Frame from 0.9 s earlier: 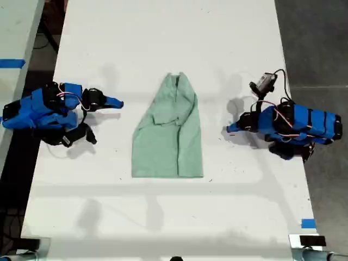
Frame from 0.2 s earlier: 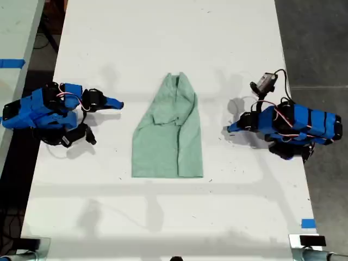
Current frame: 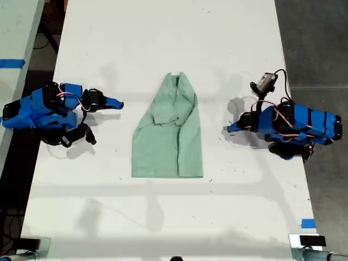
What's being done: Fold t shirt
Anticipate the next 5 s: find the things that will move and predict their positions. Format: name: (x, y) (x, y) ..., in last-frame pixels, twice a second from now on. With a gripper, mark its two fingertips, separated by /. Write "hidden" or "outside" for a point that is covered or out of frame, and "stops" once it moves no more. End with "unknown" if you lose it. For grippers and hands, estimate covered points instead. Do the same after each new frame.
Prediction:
robot's left gripper: (122, 108)/(122, 108) (121, 108)/(121, 108) (128, 141)/(135, 141) (129, 148)/(137, 148) (134, 149)/(134, 149) (140, 138)/(140, 138) (168, 141)/(169, 141) (173, 141)/(179, 142) (156, 117)/(156, 117) (122, 111)/(122, 111) (122, 112)/(122, 112)

